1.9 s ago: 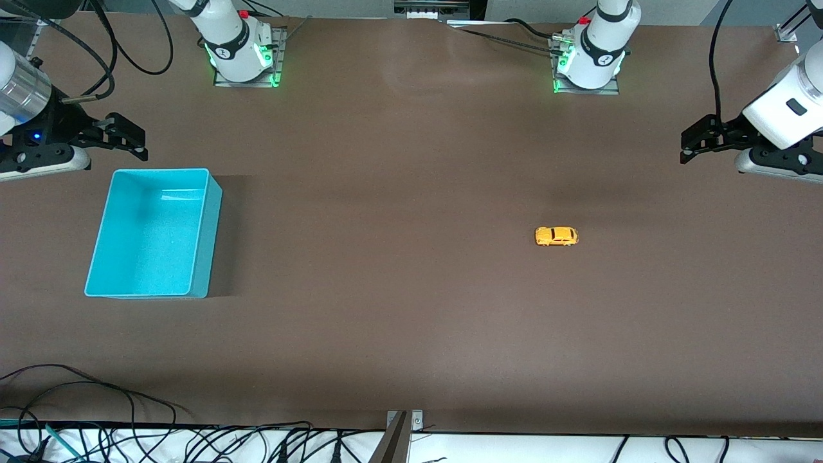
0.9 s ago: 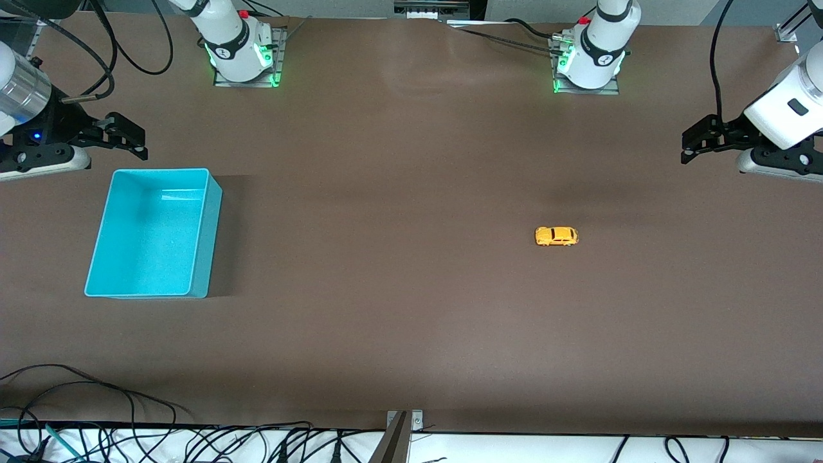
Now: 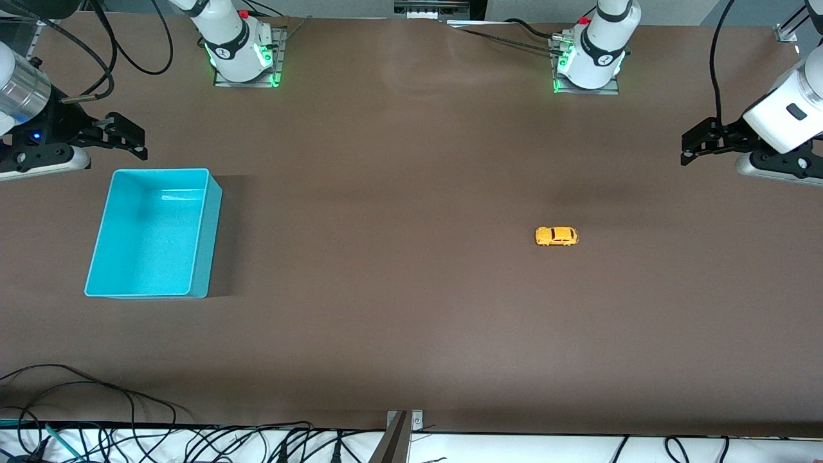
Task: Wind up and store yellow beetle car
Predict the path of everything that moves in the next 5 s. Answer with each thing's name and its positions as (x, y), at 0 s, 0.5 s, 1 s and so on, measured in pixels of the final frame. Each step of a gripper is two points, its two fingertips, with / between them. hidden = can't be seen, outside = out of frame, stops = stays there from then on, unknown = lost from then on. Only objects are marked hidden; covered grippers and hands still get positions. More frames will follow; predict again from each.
robot's left gripper: (681, 162)/(734, 170) (676, 163)/(728, 172) (674, 164)/(726, 173) (662, 163)/(709, 184) (631, 180)/(658, 215) (589, 204)/(601, 240) (560, 220)/(565, 253) (557, 218)/(561, 250) (554, 221)/(557, 249) (555, 230)/(556, 245) (558, 230)/(559, 245)

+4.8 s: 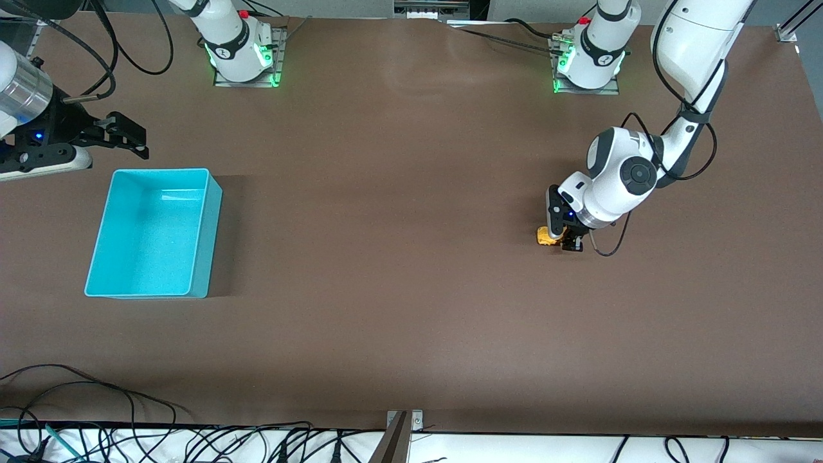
yellow beetle toy car: (558, 237) (576, 239) (597, 241) (619, 242) (569, 241) (462, 239) (356, 236) (242, 233) stops
robot's left gripper: (556, 230)/(557, 245) (570, 233)/(571, 247) (617, 237)/(619, 252) (627, 238)/(629, 253) (629, 233)/(632, 258) (642, 224)/(645, 258) (650, 217)/(656, 255) (650, 208)/(663, 247) (656, 191)/(686, 225) (656, 177)/(703, 201) (700, 151)/(756, 160)
robot's right gripper: (92, 163)/(144, 155) (92, 163)/(143, 155) (91, 163)/(142, 155) (91, 163)/(142, 155) (91, 163)/(142, 155) (92, 163)/(143, 155) (92, 163)/(143, 155) (92, 163)/(143, 155) (92, 163)/(143, 155) (97, 166)/(148, 157) (126, 179)/(174, 168)

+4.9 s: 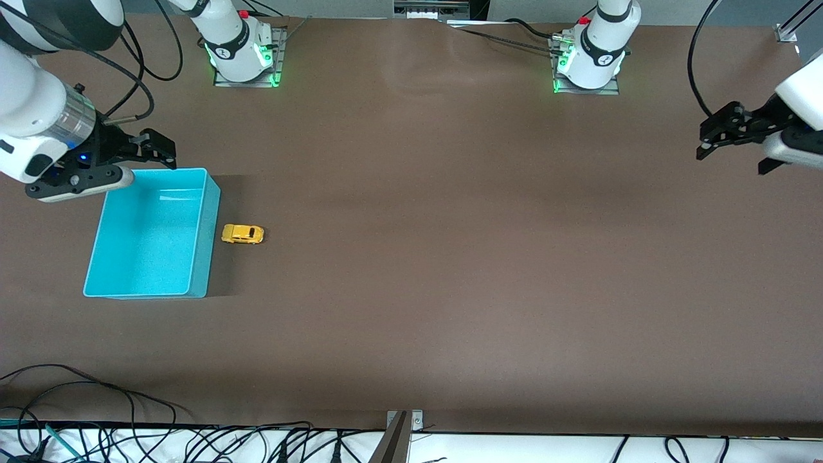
robot's left gripper: (695, 158)/(750, 173) (685, 139)/(739, 147) (674, 136)/(728, 144) (677, 137)/(731, 144) (676, 137)/(730, 145) (671, 144)/(724, 152) stops
robot's right gripper: (122, 175)/(171, 165) (137, 194)/(184, 184) (154, 209)/(198, 199) (178, 223)/(218, 213) (205, 230)/(240, 212) (218, 238)/(241, 208) (232, 254)/(243, 220) (236, 257)/(244, 224) (242, 247)/(249, 216) (241, 246)/(248, 218) (244, 241)/(247, 226)

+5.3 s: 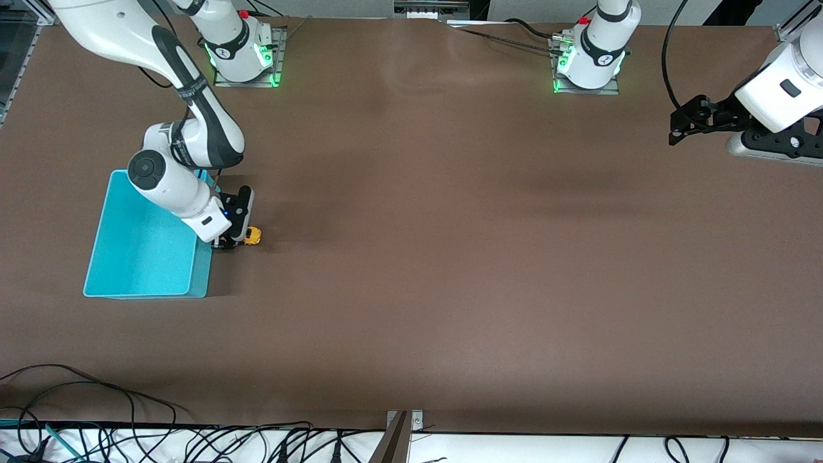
yellow beetle toy car: (240, 235) (231, 220) (212, 208) (168, 207) (141, 209) (145, 212) (151, 209) stops
robot's right gripper: (240, 242)/(243, 227) (230, 227)/(233, 211) (214, 217)/(215, 200) (166, 216)/(164, 200) (144, 218)/(138, 204) (151, 219)/(143, 206) (158, 213)/(150, 200) (158, 213)/(148, 197) (147, 219)/(133, 193) (138, 215)/(128, 182) (139, 211)/(140, 173)

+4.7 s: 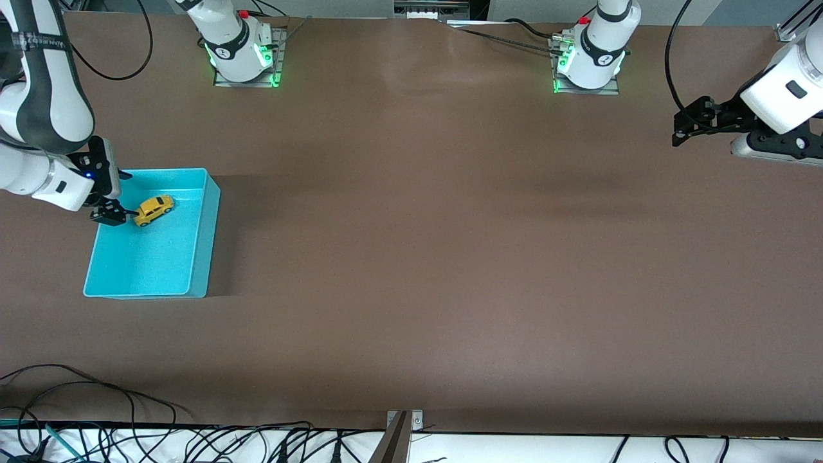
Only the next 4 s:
robot's right gripper: (135, 214)/(129, 179) (138, 211)/(145, 172) (128, 204)/(161, 170) (125, 189)/(170, 168) (125, 173)/(174, 162) (93, 180)/(146, 173) (92, 180)/(142, 175) (85, 180)/(137, 175) (85, 177)/(138, 171)

